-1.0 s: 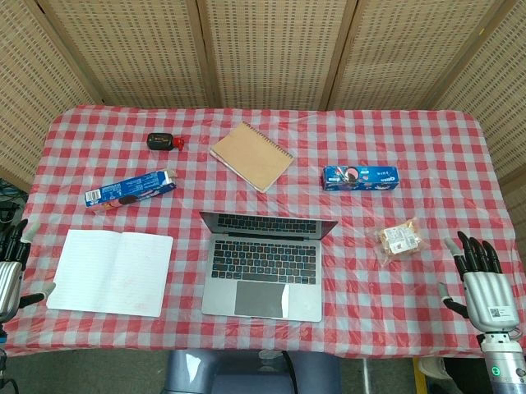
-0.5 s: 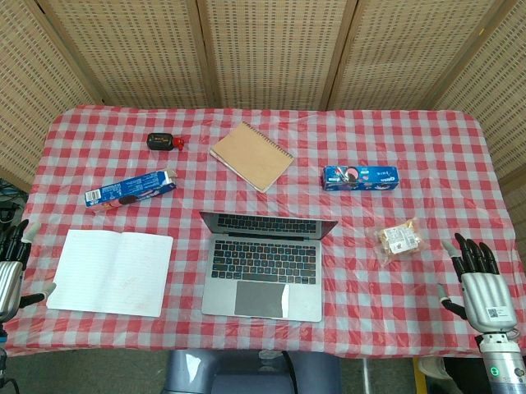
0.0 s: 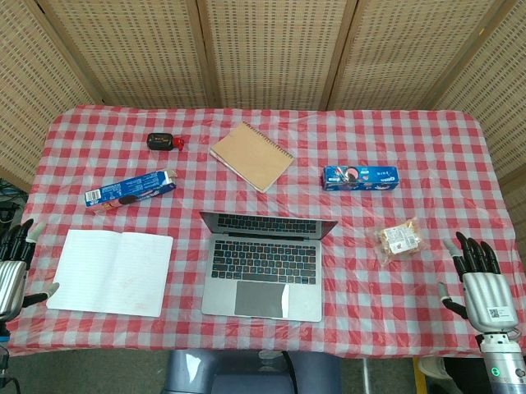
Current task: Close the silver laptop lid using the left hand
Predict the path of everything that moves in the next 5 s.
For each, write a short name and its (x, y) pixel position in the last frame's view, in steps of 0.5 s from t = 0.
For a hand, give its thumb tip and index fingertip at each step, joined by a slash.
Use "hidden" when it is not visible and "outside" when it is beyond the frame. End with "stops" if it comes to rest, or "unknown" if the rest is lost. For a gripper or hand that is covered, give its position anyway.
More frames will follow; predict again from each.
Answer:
silver laptop: (265, 266) (265, 266) (265, 266) (265, 266) (265, 266) (265, 267) (264, 275) stops
left robot hand: (58, 284)/(44, 222) (83, 254)/(90, 211) (135, 229)/(167, 191) (188, 212)/(220, 186) (231, 211)/(260, 192) (251, 214)/(268, 211) (254, 228)/(266, 233) (249, 251)/(259, 255) (242, 276)/(251, 280) (239, 290)/(248, 294) (236, 303)/(243, 308)
right robot hand: (440, 283)/(445, 240) (440, 282)/(445, 239) (446, 279)/(452, 237) (450, 278)/(458, 237) (456, 277)/(463, 235) (457, 276)/(465, 233) (456, 277)/(463, 234) (453, 277)/(461, 236) (451, 277)/(459, 236) (455, 277)/(462, 235) (457, 276)/(465, 234)

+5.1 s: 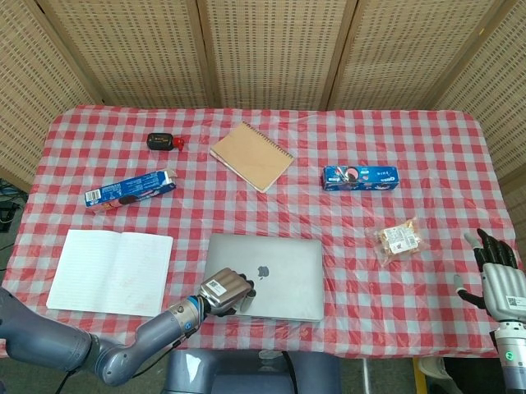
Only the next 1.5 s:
left robot hand: (236, 305)/(242, 310) (234, 304)/(243, 307) (213, 283)/(232, 267) (138, 264)/(150, 217)

